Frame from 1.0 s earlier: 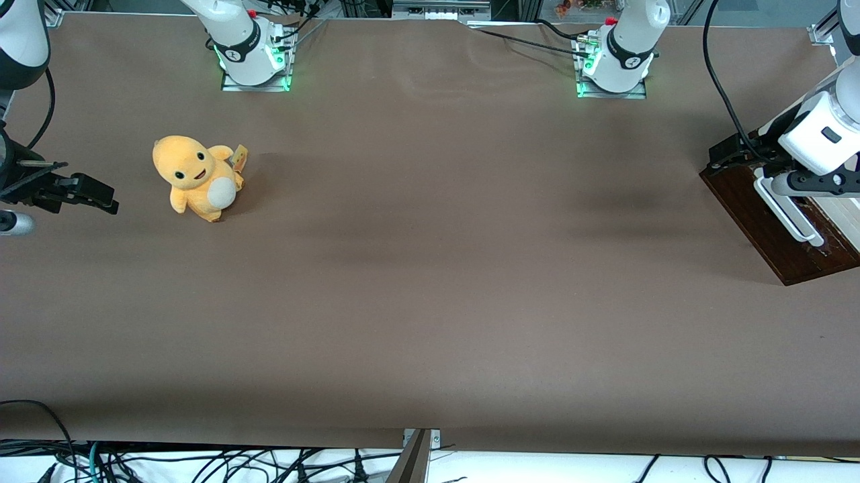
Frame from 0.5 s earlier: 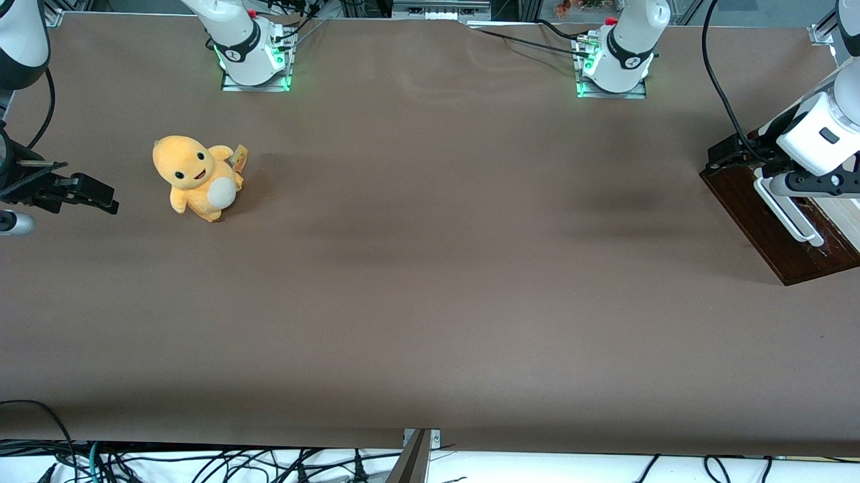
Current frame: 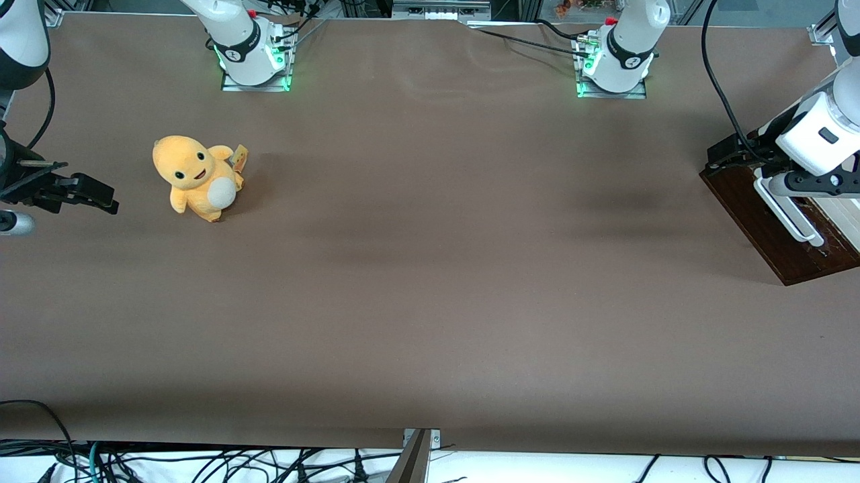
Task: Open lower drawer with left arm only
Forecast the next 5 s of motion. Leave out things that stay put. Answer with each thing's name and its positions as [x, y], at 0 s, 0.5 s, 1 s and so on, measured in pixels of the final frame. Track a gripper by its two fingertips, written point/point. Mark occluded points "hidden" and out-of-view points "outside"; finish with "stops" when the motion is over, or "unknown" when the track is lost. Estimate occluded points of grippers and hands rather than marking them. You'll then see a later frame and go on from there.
gripper: [708, 171]/[760, 173] [708, 171]/[760, 173] [708, 171]/[760, 173] [707, 171]/[759, 173] [707, 171]/[758, 173] [706, 171]/[758, 173] [704, 173]/[755, 174] [687, 194]/[734, 185] [709, 206]/[756, 197] [734, 204]/[778, 197] [750, 203]/[787, 198]

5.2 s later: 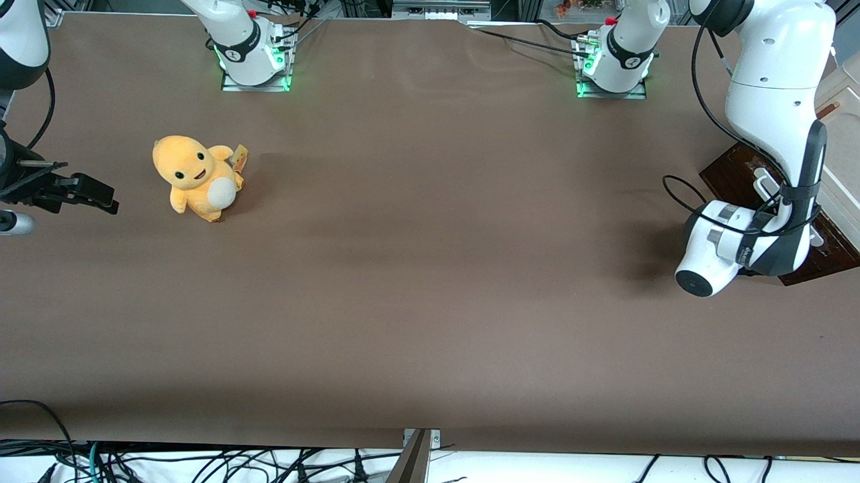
dark wooden drawer with white handle: [804, 209] [801, 211] [791, 214] [781, 218] stops
gripper: [759, 202]/[784, 199] [768, 202]/[780, 200] [753, 210]/[755, 209] [750, 213]/[753, 213] [737, 215]/[752, 215] [724, 217]/[765, 217] [704, 227]/[746, 225] [666, 247]/[711, 236] [696, 249]/[740, 232] [733, 241]/[781, 235] [720, 192]/[774, 192]

